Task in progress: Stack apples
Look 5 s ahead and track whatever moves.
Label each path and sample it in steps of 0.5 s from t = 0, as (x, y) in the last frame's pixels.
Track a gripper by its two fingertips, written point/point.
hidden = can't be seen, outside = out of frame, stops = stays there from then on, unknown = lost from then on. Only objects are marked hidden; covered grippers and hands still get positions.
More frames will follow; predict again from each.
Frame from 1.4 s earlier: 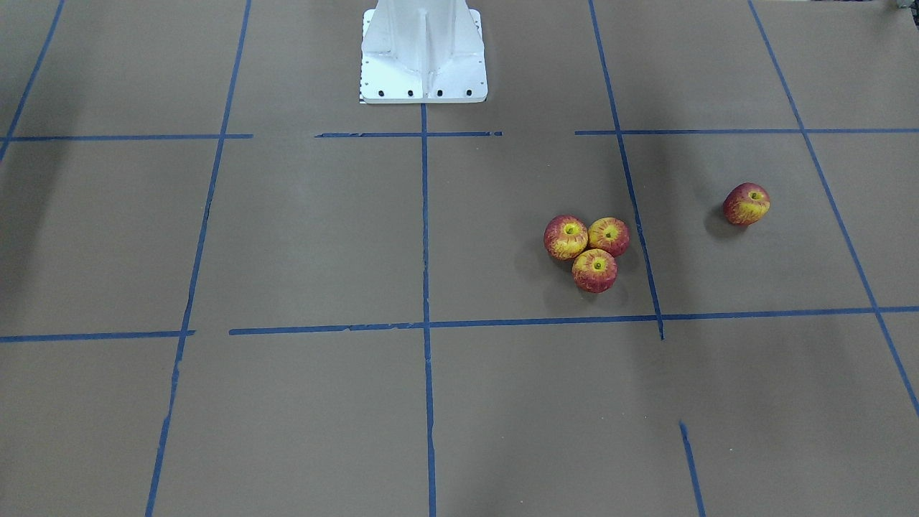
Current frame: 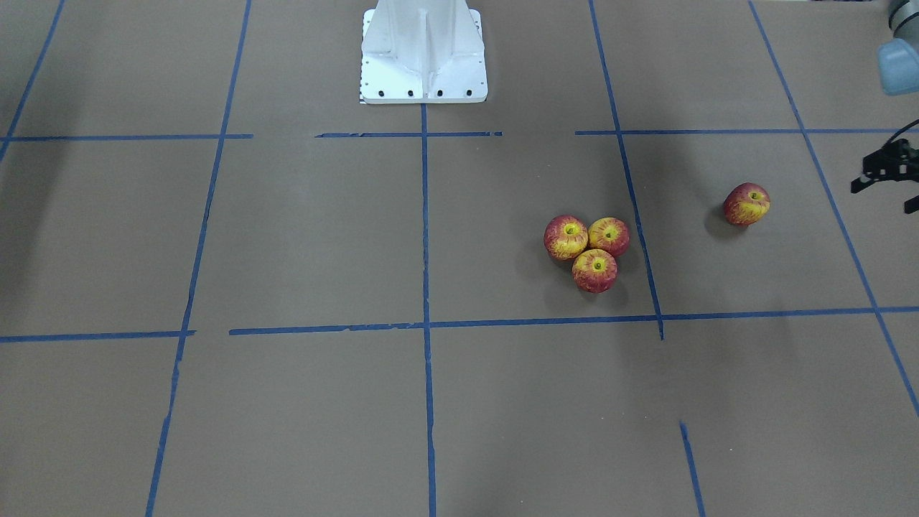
red-yellow apple: (745, 204) (745, 204) (745, 204) (745, 204) (745, 203) (744, 203) (738, 202) (713, 201) (665, 208) (625, 215) (614, 218)
robot's left gripper: (903, 208)/(853, 189) (827, 217)/(780, 202) (781, 204)/(738, 195) (777, 197)/(735, 191) (772, 203)/(731, 198) (767, 216)/(725, 211) (750, 213)/(719, 209) (730, 209)/(697, 205) (670, 230)/(632, 226) (629, 234)/(590, 232) (616, 236)/(579, 234)

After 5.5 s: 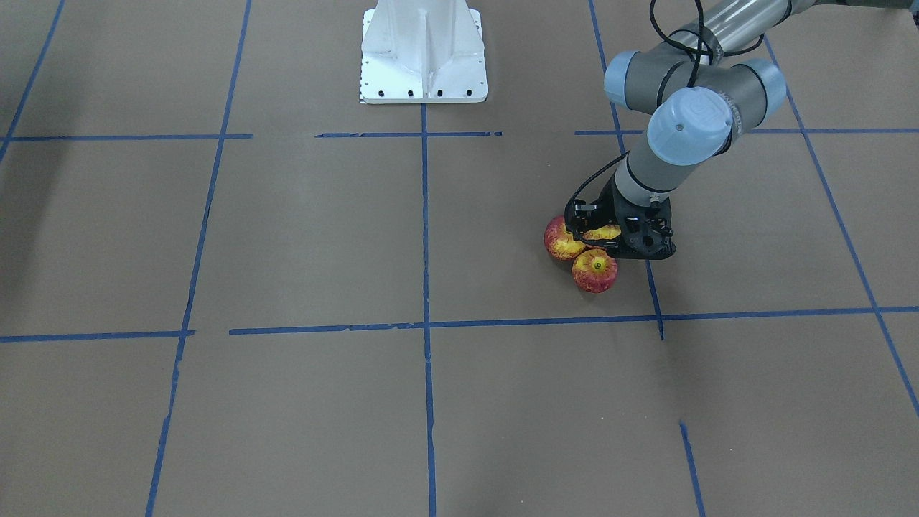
robot's left gripper: (615, 238)/(578, 237) (614, 241)/(577, 239) (613, 245)/(576, 242) (621, 248)/(572, 244) (639, 234)/(587, 230) (700, 212)/(642, 207) (849, 193)/(787, 181) outside outside outside outside

